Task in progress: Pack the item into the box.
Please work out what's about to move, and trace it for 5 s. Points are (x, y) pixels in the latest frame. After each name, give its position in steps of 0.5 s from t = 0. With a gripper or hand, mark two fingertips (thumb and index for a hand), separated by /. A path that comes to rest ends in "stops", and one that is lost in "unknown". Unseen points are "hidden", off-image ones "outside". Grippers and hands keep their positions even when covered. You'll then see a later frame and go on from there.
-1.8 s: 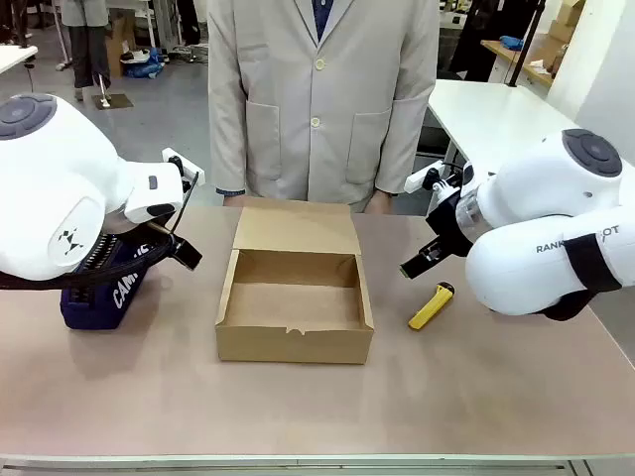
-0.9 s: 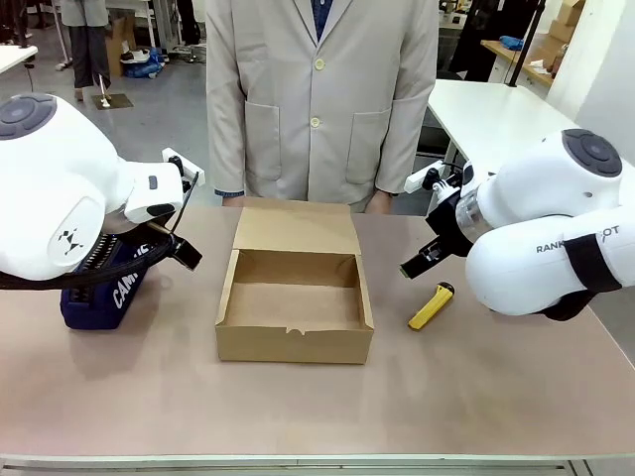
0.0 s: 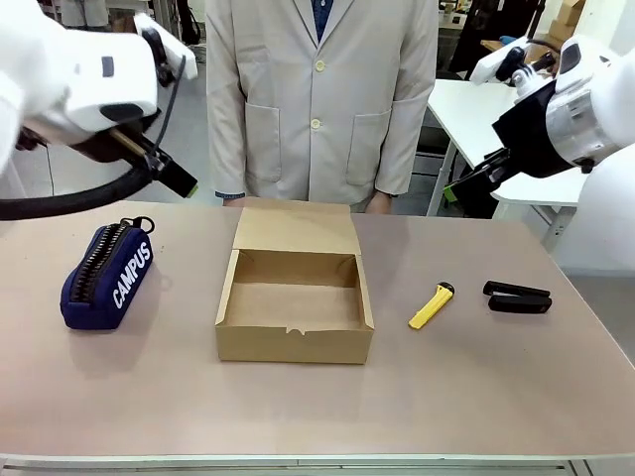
hand on the right: (361, 221)/(367, 239) (361, 221)/(367, 239) (361, 217)/(367, 235) (442, 232)/(469, 253) (472, 239)/(507, 262) stops
robot's left gripper: (193, 191)/(150, 156) (150, 147)/(116, 147) outside outside stops
robot's right gripper: (487, 168)/(447, 195) (514, 198)/(489, 193) outside outside outside outside (614, 226)/(623, 183) (592, 259)/(574, 259) (593, 263)/(584, 280) (589, 265)/(607, 302) (570, 268)/(580, 302)

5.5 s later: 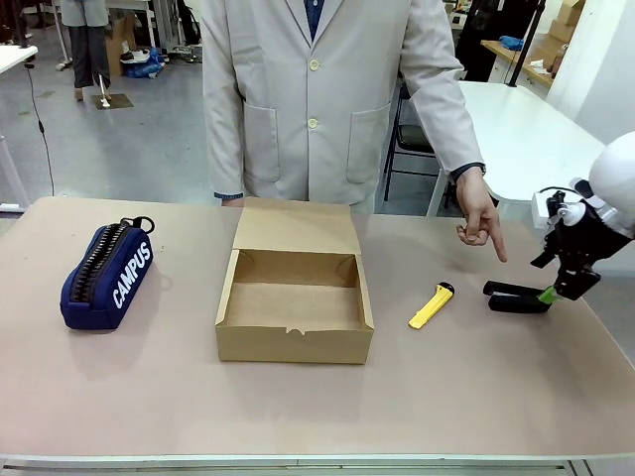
black stapler: (518, 297) (518, 297) (518, 297) (518, 297) (518, 298) (518, 299) (556, 287) (607, 263) (593, 260) (442, 256) (322, 254)
hand on the left: (246, 226)/(238, 244) (246, 226)/(238, 244) (245, 227)/(237, 245) (245, 227)/(237, 245) (245, 227)/(237, 245) (246, 227)/(238, 245) (253, 227)/(245, 245) (268, 225)/(260, 243) (260, 222)/(252, 240) (245, 226)/(237, 244) (233, 229)/(225, 247)
hand on the right: (471, 238)/(504, 261) (470, 238)/(503, 261) (469, 239)/(501, 261) (467, 239)/(500, 262) (468, 239)/(501, 262) (469, 239)/(501, 263) (429, 211)/(440, 225) (391, 215)/(397, 229) (390, 221)/(396, 238) (372, 221)/(378, 238) (358, 220)/(364, 238)
robot's right gripper: (539, 268)/(545, 301) (513, 276)/(520, 307) (507, 288)/(516, 318) (508, 289)/(516, 316) (507, 297)/(513, 315) (508, 298)/(512, 312) (525, 292)/(529, 306) (599, 263)/(600, 278) (587, 258)/(588, 274) (390, 252)/(390, 270) (312, 252)/(307, 267)

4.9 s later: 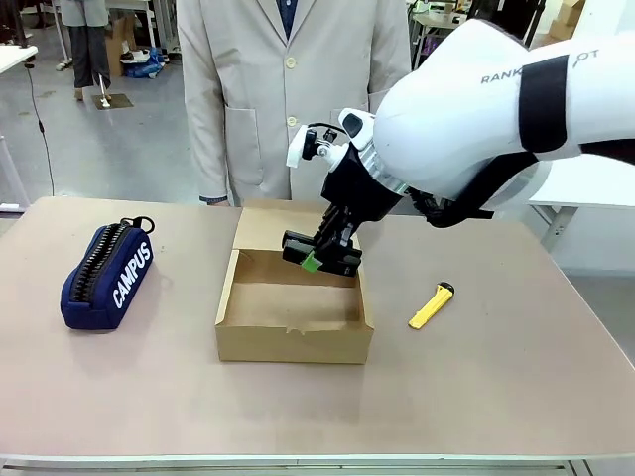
black stapler: (321, 254) (324, 254) (299, 290) (298, 300) (296, 306) stops
hand on the left: (233, 229)/(225, 247) (234, 229)/(226, 247) (251, 225)/(243, 243) (265, 222)/(257, 240) (256, 225)/(248, 243) (248, 228)/(240, 246) (249, 228)/(241, 246) (249, 228)/(241, 246) (248, 228)/(240, 246) (250, 216)/(242, 233) (258, 58)/(238, 56)
hand on the right: (357, 220)/(363, 238) (362, 220)/(368, 238) outside outside outside outside outside (366, 223)/(372, 241) (366, 223)/(371, 241) (364, 215)/(370, 231) (400, 67)/(411, 59)
robot's right gripper: (312, 252)/(307, 267) (313, 252)/(309, 268) (288, 290)/(285, 305) (292, 289)/(286, 314) (292, 282)/(287, 312) (292, 279)/(286, 309) (340, 206)/(329, 206) (492, 200)/(504, 179) (485, 204)/(495, 185) stops

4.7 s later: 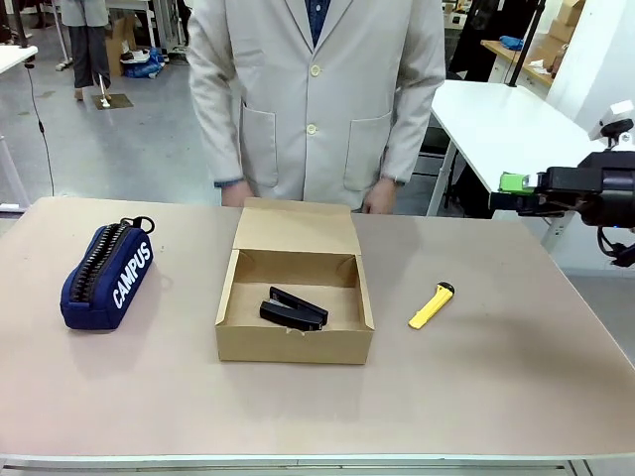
navy CAMPUS pencil case: (107, 275) (107, 275) (107, 275) (107, 275) (107, 275) (107, 275) (107, 275) (110, 274) (114, 273) (118, 273) (120, 273)
hand on the left: (252, 208)/(244, 224) (266, 50)/(244, 50) (293, 221)/(274, 252) (297, 242)/(275, 270) (298, 239)/(275, 267) (277, 153)/(273, 165) (260, 200)/(253, 216) (252, 220)/(245, 237) stops
hand on the right: (363, 210)/(370, 224) (394, 60)/(409, 54) (319, 223)/(343, 258) (308, 239)/(330, 269) (307, 237)/(328, 267) (350, 157)/(352, 168) (362, 198)/(367, 213) (369, 215)/(375, 232) (371, 216)/(377, 234) stops
robot's left gripper: outside outside outside outside (26, 100)/(42, 165) (122, 154)/(114, 206) (190, 188)/(183, 233) (211, 203)/(202, 244) (234, 215)/(224, 251) (247, 210)/(240, 245) (251, 211)/(245, 246)
robot's right gripper: (488, 203)/(499, 183) (487, 203)/(498, 183) (487, 203)/(498, 183) (488, 203)/(498, 183) (463, 222)/(462, 204) (432, 232)/(425, 212) (399, 244)/(383, 218) (382, 246)/(366, 217) (359, 256)/(345, 225) (350, 255)/(339, 220) (349, 257)/(339, 222)

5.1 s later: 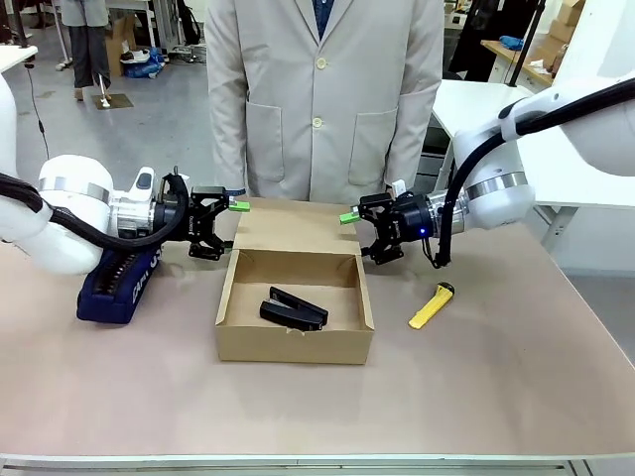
cardboard box with hinged lid: (295, 283) (295, 283) (295, 281) (295, 276) (296, 262) (297, 256) (297, 258) (295, 261) (295, 266) (296, 275) (296, 287)
robot's left gripper: (252, 214)/(247, 245) (257, 222)/(254, 239) (258, 221)/(256, 238) (257, 218)/(255, 235) (257, 212)/(256, 228) (257, 203)/(256, 217) (256, 202)/(255, 215) (254, 199)/(255, 212) (243, 183)/(248, 188) (244, 201)/(249, 203) (241, 222)/(248, 220)
robot's right gripper: (348, 255)/(338, 222) (341, 251)/(334, 225) (340, 249)/(334, 226) (338, 246)/(334, 228) (339, 238)/(336, 222) (341, 232)/(340, 219) (341, 226)/(340, 215) (340, 226)/(340, 216) (340, 211)/(343, 212) (342, 209)/(346, 218) (337, 235)/(343, 251)

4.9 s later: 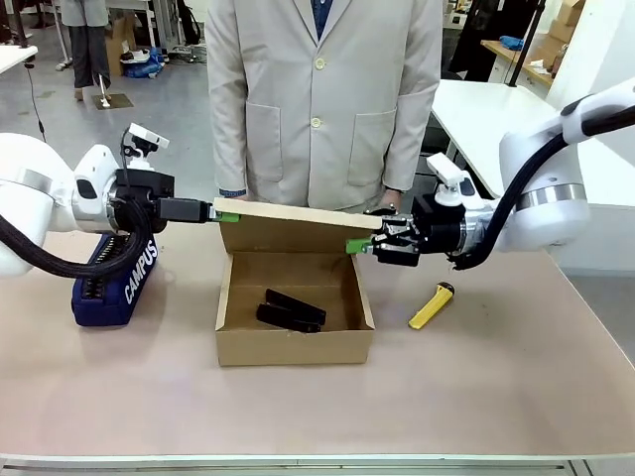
cardboard box with hinged lid: (297, 284) (296, 299) (295, 302) (295, 307) stops
robot's left gripper: (242, 215)/(248, 214) (238, 249)/(247, 244) (227, 255)/(244, 244) (213, 260)/(236, 246) (153, 251)/(185, 231) (164, 202)/(187, 184) (165, 217)/(188, 197) (205, 266)/(216, 235) (232, 308)/(245, 268) (228, 328)/(243, 286) (225, 313)/(240, 272)
robot's right gripper: (339, 228)/(345, 243) (336, 244)/(342, 261) (340, 235)/(353, 269) (344, 236)/(356, 268) (385, 223)/(395, 253) (401, 186)/(411, 192) (381, 202)/(387, 207) (344, 238)/(351, 256) (337, 254)/(346, 284) (341, 272)/(351, 302) (342, 269)/(353, 296)

